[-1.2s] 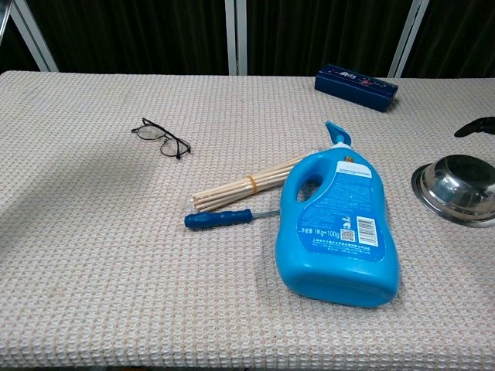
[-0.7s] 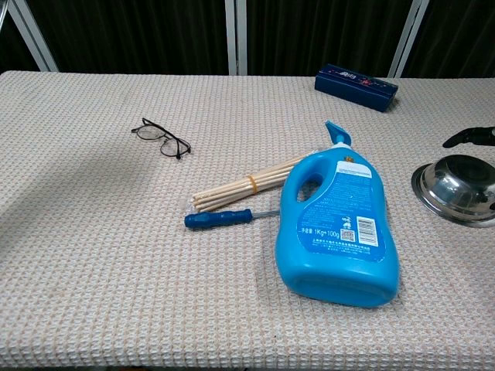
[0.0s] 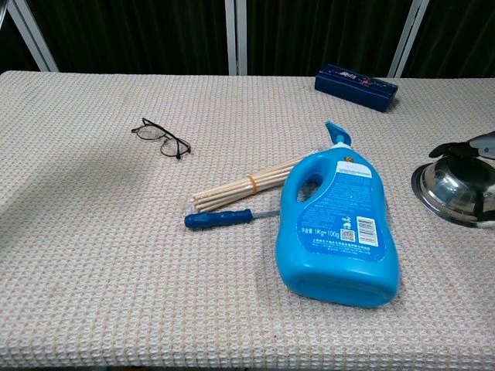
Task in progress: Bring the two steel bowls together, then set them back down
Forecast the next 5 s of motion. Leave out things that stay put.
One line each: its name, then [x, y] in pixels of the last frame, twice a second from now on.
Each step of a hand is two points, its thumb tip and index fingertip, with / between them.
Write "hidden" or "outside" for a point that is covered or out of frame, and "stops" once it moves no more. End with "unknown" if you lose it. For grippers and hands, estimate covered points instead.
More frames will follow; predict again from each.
steel bowl: [459, 190] [468, 147] [444, 64] [358, 17] [241, 0] [221, 1] [215, 1] [214, 0] [441, 6] [463, 82] [490, 176]
steel bowl: [0, 3] hidden [39, 0] hidden hidden [165, 0] [172, 0] [170, 0] [2, 27] [3, 79] [3, 143]
right robot hand: [429, 155]/[477, 217] [452, 108]/[486, 177] [444, 33]/[451, 71] [366, 0]/[356, 12] [255, 0]/[236, 0] [235, 0]/[216, 0] [230, 0]/[210, 0] [229, 0]/[210, 0] [456, 0]/[449, 6] [466, 64]/[469, 93] [478, 144]/[493, 202]
left robot hand: outside outside outside outside outside outside outside [159, 0]/[172, 0] outside outside [21, 108]/[0, 166]

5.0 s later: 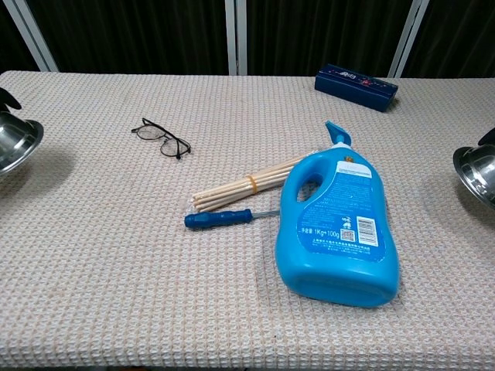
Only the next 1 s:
steel bowl: [490, 176] [482, 188] [476, 195]
steel bowl: [3, 143] [22, 153] [39, 161]

